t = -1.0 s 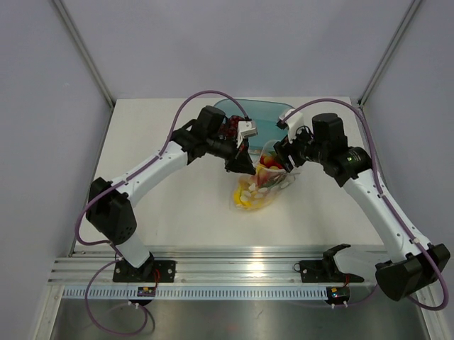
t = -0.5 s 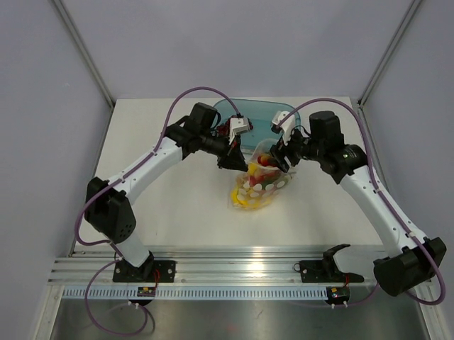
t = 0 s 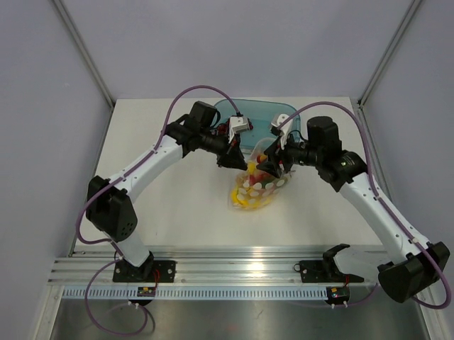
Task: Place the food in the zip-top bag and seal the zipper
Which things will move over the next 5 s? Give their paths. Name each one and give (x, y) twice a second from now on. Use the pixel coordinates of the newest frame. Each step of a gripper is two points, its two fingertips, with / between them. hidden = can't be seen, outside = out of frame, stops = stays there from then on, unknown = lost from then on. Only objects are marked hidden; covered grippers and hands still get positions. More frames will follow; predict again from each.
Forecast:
robot's left gripper: (247, 167)/(247, 167) (247, 167)/(247, 167) (246, 156)/(249, 171) (239, 158)/(245, 169) (243, 149)/(248, 158) (250, 155)/(251, 158) (250, 156)/(251, 160) (249, 158)/(250, 161) (247, 159)/(248, 162) (246, 158)/(248, 164) (246, 161)/(246, 161)
robot's right gripper: (257, 166)/(264, 153) (253, 164)/(253, 164) (255, 160)/(255, 160) (255, 156)/(255, 156) stops

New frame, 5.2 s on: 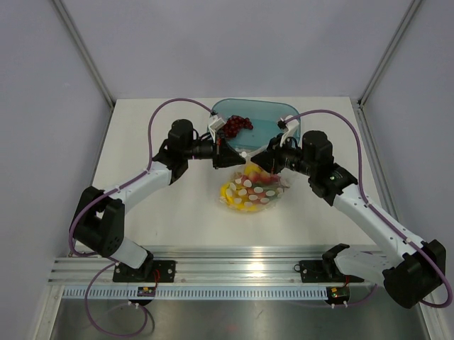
clear polka-dot zip-top bag with toy food: (253, 184) (252, 184) (250, 187) (250, 187) (248, 186) (239, 182) (233, 179) (230, 175) (228, 171) (218, 167) (215, 174)
robot's left gripper: (246, 161)/(246, 161) (245, 160)/(245, 160) (243, 164)/(243, 164) (243, 165)/(243, 165) (241, 165)/(241, 165) (225, 151)/(225, 151) (215, 141)/(215, 141) (206, 135)/(206, 135) (205, 135)/(205, 135) (190, 117)/(193, 118) (154, 104)/(173, 107)
robot's right gripper: (252, 158)/(254, 157) (246, 149)/(252, 139) (244, 167)/(246, 159) (242, 163)/(242, 162) (243, 164)/(243, 164) (248, 167)/(248, 167) (260, 176)/(260, 176) (270, 188)/(270, 188) (270, 187)/(270, 187) (251, 168)/(251, 168) (225, 206)/(232, 193)

